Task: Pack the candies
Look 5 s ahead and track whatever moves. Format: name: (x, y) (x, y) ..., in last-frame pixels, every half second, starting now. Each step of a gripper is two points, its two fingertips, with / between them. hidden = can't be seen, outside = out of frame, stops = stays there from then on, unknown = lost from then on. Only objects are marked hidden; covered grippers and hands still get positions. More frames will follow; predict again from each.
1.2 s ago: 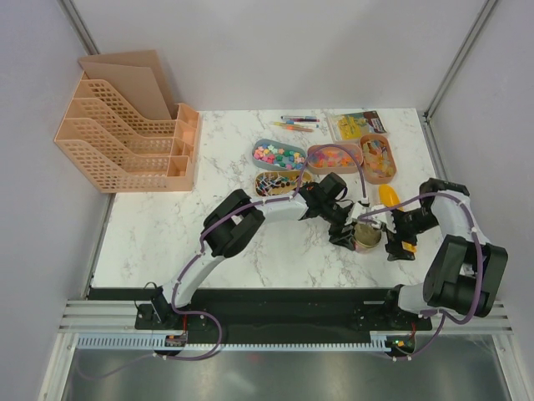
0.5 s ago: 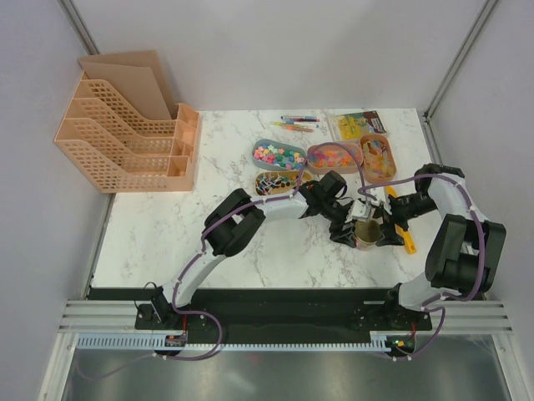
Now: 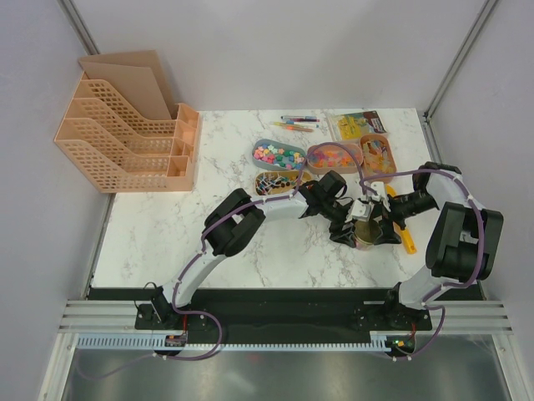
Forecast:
robot's left gripper: (354, 231)/(350, 249) (355, 231)/(350, 249) (355, 231)/(350, 248) (355, 231)/(350, 248) (355, 231)/(350, 248) (355, 231)/(350, 248) (355, 231)/(350, 248) (355, 231)/(350, 248) (355, 231)/(350, 247) (355, 225)/(350, 247) (355, 219)/(354, 242)
robot's right gripper: (372, 242)/(370, 218) (380, 250)/(377, 223) (393, 255)/(393, 229) (377, 247)/(373, 220) (371, 242)/(366, 217) (369, 244)/(365, 218) (369, 243)/(366, 219) (366, 245)/(370, 221) (366, 244)/(371, 221) (368, 242)/(371, 219) (374, 237)/(377, 214)

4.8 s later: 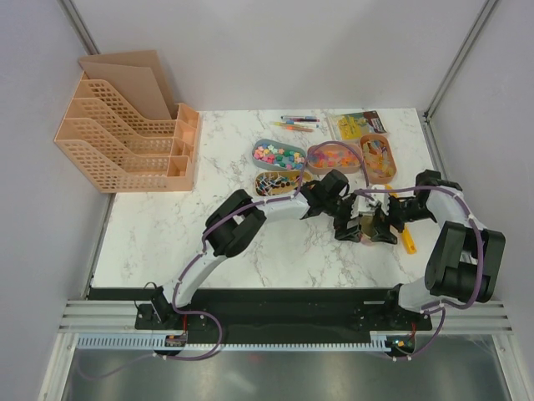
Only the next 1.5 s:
robot's left gripper: (355, 220)/(353, 243) (347, 219)/(345, 242) (331, 227)/(331, 248) (325, 230)/(327, 251)

